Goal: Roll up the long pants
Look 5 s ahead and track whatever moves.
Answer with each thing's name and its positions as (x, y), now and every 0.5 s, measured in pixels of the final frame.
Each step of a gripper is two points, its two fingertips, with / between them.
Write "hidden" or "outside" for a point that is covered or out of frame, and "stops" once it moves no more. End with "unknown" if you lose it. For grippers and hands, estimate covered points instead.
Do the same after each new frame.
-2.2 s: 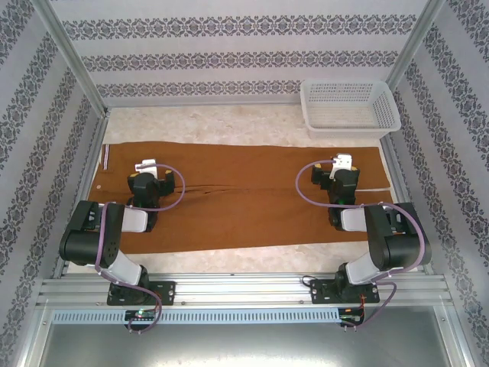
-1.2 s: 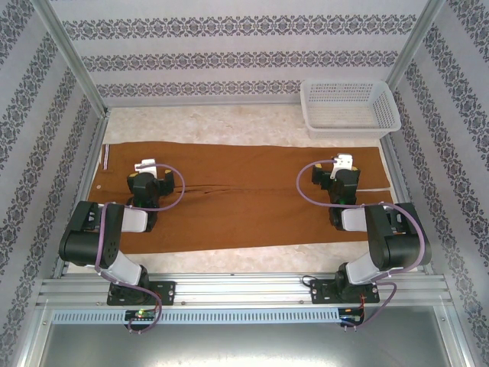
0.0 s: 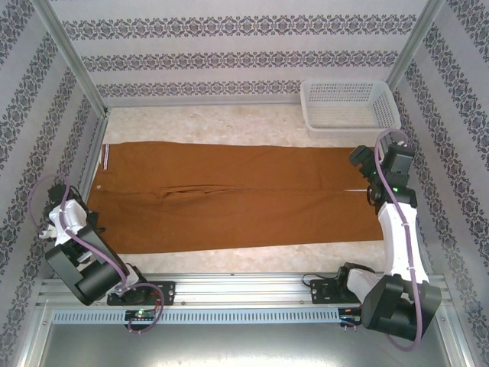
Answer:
brown long pants: (235, 196) (235, 197) (235, 197) (235, 197) (235, 197) (235, 191) (235, 176) (238, 167) (241, 162) stops
robot's left gripper: (83, 257)/(89, 230) (88, 251)/(91, 230) (90, 234)/(90, 233) (90, 233)/(90, 232) (91, 230)/(91, 229) (92, 227)/(92, 227) (93, 208)/(93, 208) (85, 174)/(85, 174) (95, 150)/(95, 150) (101, 143)/(103, 133) (100, 140)/(100, 140)
robot's right gripper: (359, 154)/(379, 172) (368, 170)/(386, 192) (361, 222)/(366, 245) (359, 235)/(360, 257) (354, 251)/(354, 263) (358, 252)/(358, 252) (371, 207)/(371, 207) (375, 168)/(375, 169) (372, 146)/(372, 147) (365, 137)/(368, 142) (376, 132)/(377, 133)

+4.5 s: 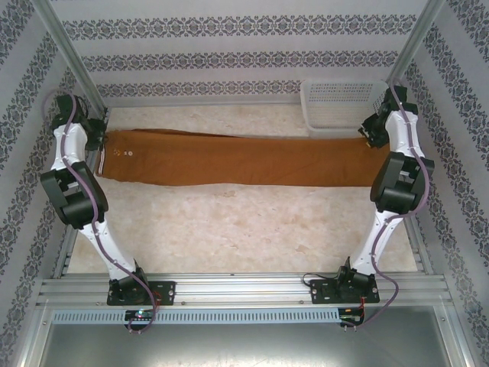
brown long pants: (241, 161) (241, 162) (241, 163) (241, 168) (241, 184) (241, 184) (241, 184) (241, 184) (241, 185) (247, 185) (264, 182)
robot's left gripper: (101, 144)/(103, 133) (101, 141)/(101, 141) (148, 155)/(148, 155) (143, 172)/(143, 172) (128, 194)/(142, 174) (127, 183)/(141, 160) (126, 182)/(140, 159) (124, 179)/(138, 156) (124, 179)/(139, 155) (125, 178)/(139, 155) (125, 173)/(138, 148)
robot's right gripper: (365, 136)/(369, 143) (376, 132)/(377, 133) (352, 173)/(352, 173) (351, 183)/(352, 183) (353, 175)/(377, 188) (379, 179)/(403, 191) (375, 185)/(396, 195) (373, 185)/(392, 192) (372, 187)/(393, 196) (379, 192)/(380, 192) (382, 170)/(384, 170)

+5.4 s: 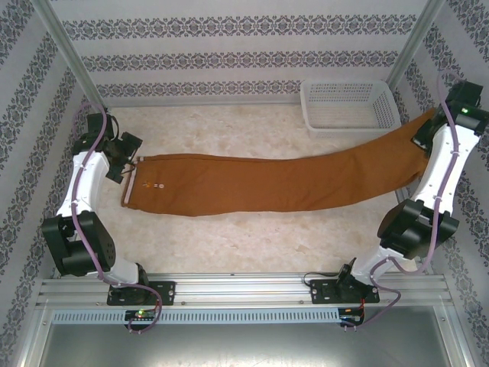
brown long pants: (277, 180) (253, 180) (230, 176) (218, 177) (213, 183) (213, 184) (213, 184) (213, 186) (213, 181) (214, 175) (215, 170)
robot's left gripper: (123, 172)/(137, 147) (121, 170)/(134, 144) (117, 164)/(130, 137) (115, 164)/(129, 137) (116, 168)/(130, 142) (117, 171)/(131, 145) (170, 188)/(170, 188) (195, 175)/(195, 174) (210, 159)/(210, 159) (233, 133)/(238, 130) (192, 150)/(214, 136)
robot's right gripper: (429, 150)/(431, 151) (330, 117)/(331, 117) (215, 102)/(216, 103) (178, 128)/(179, 129) (161, 165)/(162, 166) (143, 181)/(165, 189) (250, 149)/(251, 149) (259, 182)/(259, 182) (233, 212)/(233, 212) (206, 211)/(208, 210) (232, 186)/(247, 175)

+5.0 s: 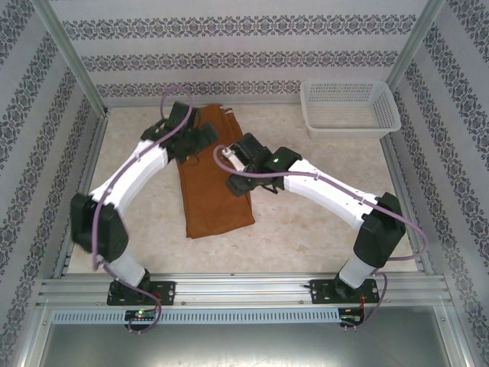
brown long pants: (215, 170) (215, 170) (216, 169) (222, 163) (227, 160) stops
robot's left gripper: (192, 152)/(213, 138) (211, 190)/(211, 190) (227, 176)/(227, 176) (241, 158)/(242, 158) (228, 159)/(243, 151) (203, 125)/(204, 124) (206, 133)/(207, 132) (218, 128)/(224, 122) (186, 122)/(206, 103) (191, 200)/(211, 181) (185, 205)/(203, 184)
robot's right gripper: (234, 185)/(247, 175) (249, 188)/(249, 188) (259, 190)/(260, 190) (290, 164)/(291, 164) (287, 184)/(288, 183) (262, 175)/(263, 175) (246, 192)/(246, 191) (225, 201)/(235, 197) (243, 203)/(257, 182) (252, 213)/(262, 191) (247, 216)/(253, 200)

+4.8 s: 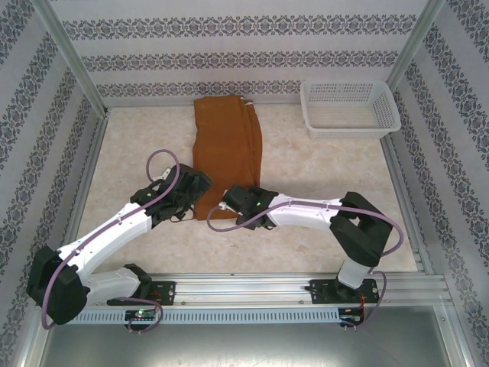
brown long pants: (227, 158) (225, 155) (224, 153) (222, 151) (222, 150) (222, 149) (221, 148) stops
robot's left gripper: (187, 203)/(206, 183) (184, 207)/(201, 184) (183, 204)/(199, 181) (184, 218)/(198, 195) (188, 204)/(200, 183) (190, 181)/(191, 180) (183, 183)/(184, 182) (181, 182)/(182, 181) (182, 182)/(183, 181) (181, 182)/(182, 181) (172, 185)/(186, 164)
robot's right gripper: (247, 216)/(255, 194) (246, 208)/(246, 207) (235, 200)/(236, 199) (235, 201)/(235, 200) (233, 200)/(233, 200) (234, 198)/(234, 197) (238, 194)/(251, 188) (223, 195)/(224, 195) (221, 208)/(229, 190) (217, 205)/(221, 189) (217, 197)/(218, 196)

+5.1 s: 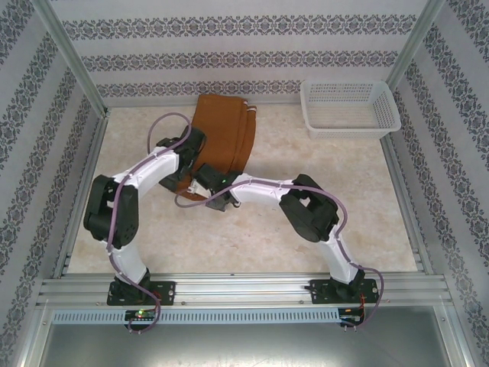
brown long pants: (219, 147) (220, 146) (222, 146) (222, 147) (223, 147) (224, 147) (224, 147) (226, 145) (230, 145) (232, 149) (231, 149)
robot's left gripper: (170, 183)/(185, 161) (164, 180)/(177, 156) (177, 186)/(192, 163) (183, 187)/(196, 165) (192, 174)/(193, 174) (192, 178)/(192, 176) (192, 177)/(193, 176) (190, 172)/(190, 171) (184, 179)/(197, 158) (177, 178)/(191, 156) (182, 181)/(196, 158)
robot's right gripper: (218, 196)/(219, 195) (224, 189)/(225, 188) (220, 189)/(221, 189) (220, 189)/(221, 189) (221, 189)/(227, 188) (229, 200)/(241, 182) (227, 202)/(229, 183) (221, 180)/(221, 178) (231, 182)/(232, 179) (237, 174)/(239, 172) (230, 182)/(233, 181)

